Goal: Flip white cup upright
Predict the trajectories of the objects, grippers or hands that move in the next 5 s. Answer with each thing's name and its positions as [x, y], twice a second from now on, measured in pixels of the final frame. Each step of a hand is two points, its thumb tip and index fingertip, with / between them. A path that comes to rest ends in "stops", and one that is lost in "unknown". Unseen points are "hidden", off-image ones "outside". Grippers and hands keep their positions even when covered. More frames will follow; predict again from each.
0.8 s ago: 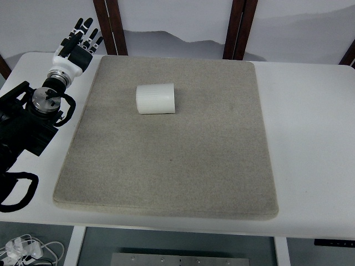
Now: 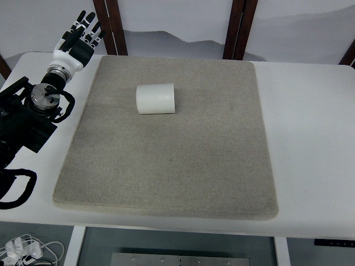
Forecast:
white cup: [155, 99] [155, 99] [155, 99] [155, 99] [155, 99] [155, 99] [155, 99] [155, 100] [161, 85] [164, 66] [154, 50]
black and white robot hand: [83, 27]/[84, 11] [110, 42]/[114, 15] [137, 58]/[144, 20] [148, 73]/[158, 34] [149, 89]/[163, 52] [150, 104]/[168, 71] [151, 112]/[171, 81] [154, 114]/[173, 86] [162, 99]/[174, 68] [165, 80]/[167, 46] [155, 62]/[146, 29]

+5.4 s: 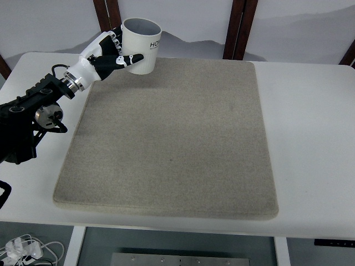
white cup: [141, 45] [144, 58] [144, 70] [146, 77] [146, 81] [147, 89] [144, 93] [140, 96] stops
black and white robot hand: [143, 57]/[130, 25] [147, 68]/[135, 40] [147, 80]/[135, 52] [150, 86]/[138, 58] [151, 90]/[140, 62] [152, 91]/[144, 58] [151, 80]/[144, 45] [147, 59]/[140, 25] [120, 18]/[110, 0] [64, 3]/[53, 0] [60, 25]/[57, 12]

